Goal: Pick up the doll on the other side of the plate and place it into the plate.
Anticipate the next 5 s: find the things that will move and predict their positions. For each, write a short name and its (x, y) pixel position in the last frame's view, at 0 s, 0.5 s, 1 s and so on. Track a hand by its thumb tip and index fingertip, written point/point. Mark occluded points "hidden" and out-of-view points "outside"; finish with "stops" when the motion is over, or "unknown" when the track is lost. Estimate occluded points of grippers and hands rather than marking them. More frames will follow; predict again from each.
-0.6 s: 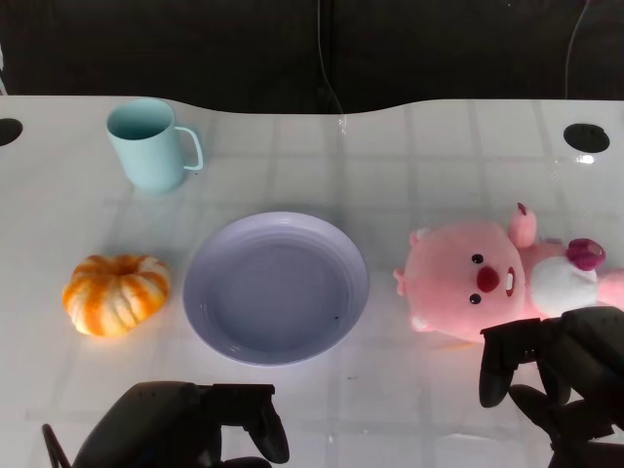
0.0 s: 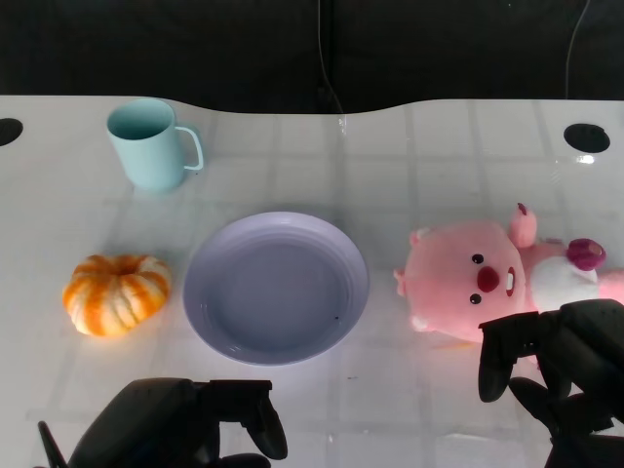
pink plush doll: (509, 282) (509, 282) (509, 282) (509, 282) (509, 282) (505, 274) (500, 265) (495, 255) (487, 223) (438, 194) (358, 195)
right robot hand: (511, 381)/(487, 399) (510, 360)/(483, 339) (508, 339)/(479, 279) (523, 331)/(506, 217) (537, 330)/(519, 213) (533, 319)/(518, 213) (526, 306)/(513, 214) (518, 293)/(509, 215) (512, 257)/(506, 186) (466, 222)/(457, 152) (389, 218)/(373, 143)

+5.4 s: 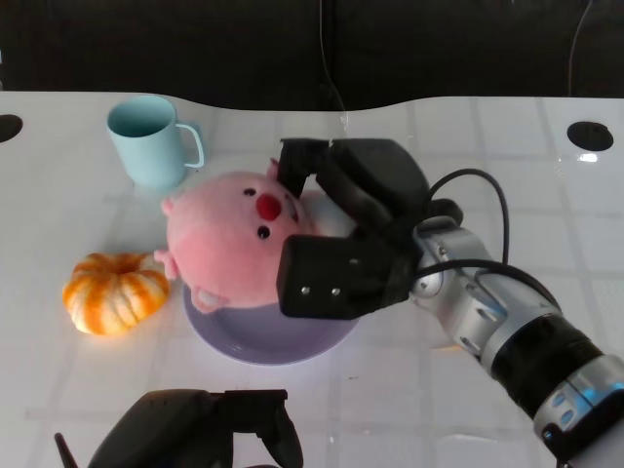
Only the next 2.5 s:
pink plush doll: (276, 240) (257, 254) (275, 262) stops
left robot hand: (279, 466)/(295, 466) (288, 466)/(305, 466) (289, 466)/(307, 466) (287, 465)/(302, 461) (282, 461)/(295, 454) (273, 460)/(287, 454)
right robot hand: (305, 261)/(288, 190) (300, 276)/(260, 204) (307, 287)/(265, 201) (392, 318)/(352, 263) (482, 354)/(443, 334) (502, 378)/(462, 365)

